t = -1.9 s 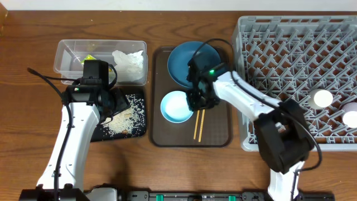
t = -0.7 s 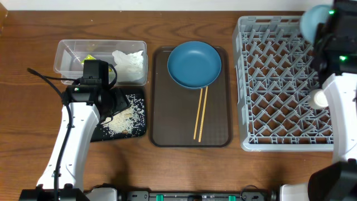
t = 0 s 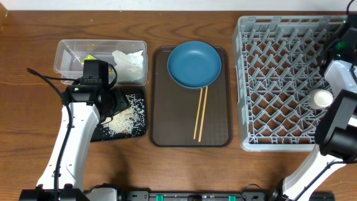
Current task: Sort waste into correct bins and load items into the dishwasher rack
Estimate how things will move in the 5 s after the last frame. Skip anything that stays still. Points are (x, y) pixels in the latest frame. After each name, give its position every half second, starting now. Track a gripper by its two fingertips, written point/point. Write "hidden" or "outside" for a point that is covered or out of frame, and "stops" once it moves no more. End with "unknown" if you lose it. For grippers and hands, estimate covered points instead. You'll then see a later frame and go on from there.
dark blue plate: (194, 65) (194, 65) (194, 65) (194, 65) (194, 65) (194, 67) (233, 39) (300, 15) (322, 26) (332, 39) (307, 45)
robot's right gripper: outside outside (346, 45)/outside (252, 38)/(270, 34) (210, 54)/(224, 51) (218, 66)/(218, 66) (244, 28)/(244, 28) (345, 3)/(345, 3) outside (352, 28)/(352, 28) (313, 39)/(323, 34)

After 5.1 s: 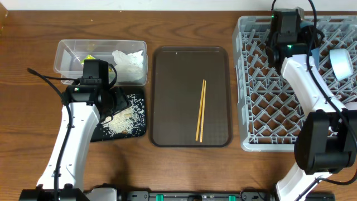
dark blue plate: (301, 46) hidden hidden (287, 51) stops
wooden chopstick: (203, 111) (203, 111) (203, 111) (203, 111) (203, 111) (203, 111) (203, 111) (208, 112) (221, 92) (228, 87) (231, 85)
robot's right gripper: (311, 40)/(324, 35) (292, 32)/(321, 21) (210, 57)/(226, 48) (199, 96)/(204, 95) (201, 107)/(206, 106) (203, 112)/(208, 112) (202, 114)/(208, 114) (207, 117)/(208, 117) (222, 92)/(223, 92) (254, 87)/(255, 87) (245, 83)/(248, 83)

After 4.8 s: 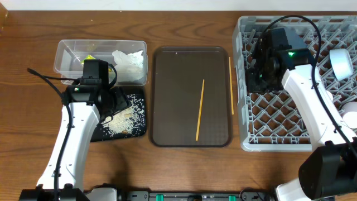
small light blue bowl: (341, 64) (341, 64) (341, 64) (341, 64) (341, 64) (341, 64) (341, 64) (341, 64) (341, 64) (341, 64) (350, 62)
dark blue plate: (287, 51) (287, 51) (287, 51) (287, 51) (287, 51) (287, 51) (287, 51) (287, 51) (287, 51) (287, 51) (296, 51)
wooden chopstick: (200, 110) (200, 110) (200, 110) (200, 110) (218, 94) (246, 78) (255, 83) hidden hidden hidden hidden
grey dishwasher rack: (300, 83) (300, 83) (300, 83) (300, 83) (300, 83) (300, 83) (300, 83) (300, 83) (300, 83) (300, 83) (309, 83)
robot's right gripper: (252, 87)/(253, 87) (219, 83)/(227, 81) (196, 107)/(204, 106) (200, 116)/(200, 116) (211, 101)/(211, 101) (253, 85)/(253, 85) (253, 93)/(256, 93) (246, 78)/(249, 78) (224, 80)/(224, 80) (237, 85)/(237, 85) (250, 86)/(250, 86)

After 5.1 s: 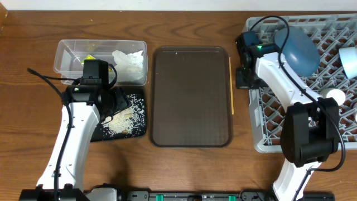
wooden chopstick: (231, 85) (231, 85) (231, 85) (231, 85) (231, 85) (231, 85) (231, 85) (231, 85) (230, 83) (242, 85) (254, 86)
robot's right gripper: (251, 85)/(251, 85) (235, 83)/(236, 82) (233, 91)/(233, 91) (228, 90)/(228, 90) (228, 89)/(232, 89) (229, 89)/(234, 89) (230, 92)/(234, 92) (232, 93)/(232, 93) (232, 88)/(232, 88) (266, 83)/(266, 83) (264, 96)/(264, 96)

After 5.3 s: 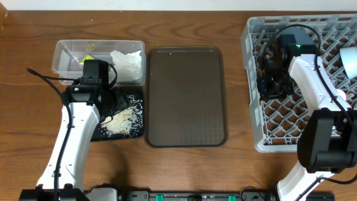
small light blue bowl: (351, 62) (351, 62) (345, 67) stops
dark blue plate: (298, 51) (298, 51) (291, 51) stops
wooden chopstick: (261, 87) (263, 99) (252, 96) stops
grey dishwasher rack: (311, 83) (311, 83) (302, 83) stops
robot's right gripper: (261, 98)/(266, 98) (259, 96)/(259, 96) (247, 96)/(247, 96) (248, 91)/(248, 91) (233, 89)/(233, 89) (235, 113)/(235, 113) (241, 116)/(241, 116) (229, 89)/(229, 89) (214, 79)/(214, 79) (220, 85)/(220, 85) (226, 84)/(226, 84)

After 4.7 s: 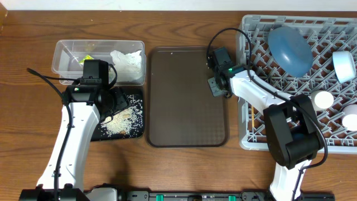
robot's left gripper: (107, 112)/(125, 102) (107, 112)/(125, 102) (111, 103)/(129, 96) (120, 119)/(140, 117) (116, 120)/(137, 118) (110, 121)/(132, 120) stops
robot's right gripper: (222, 85)/(222, 85) (222, 86)/(228, 83) (218, 67)/(238, 64) (252, 82)/(278, 86) (255, 98)/(281, 101) (267, 104)/(297, 109) (268, 104)/(297, 109) (270, 100)/(300, 104) (263, 111)/(295, 109) (252, 118)/(282, 111) (252, 118)/(282, 111)

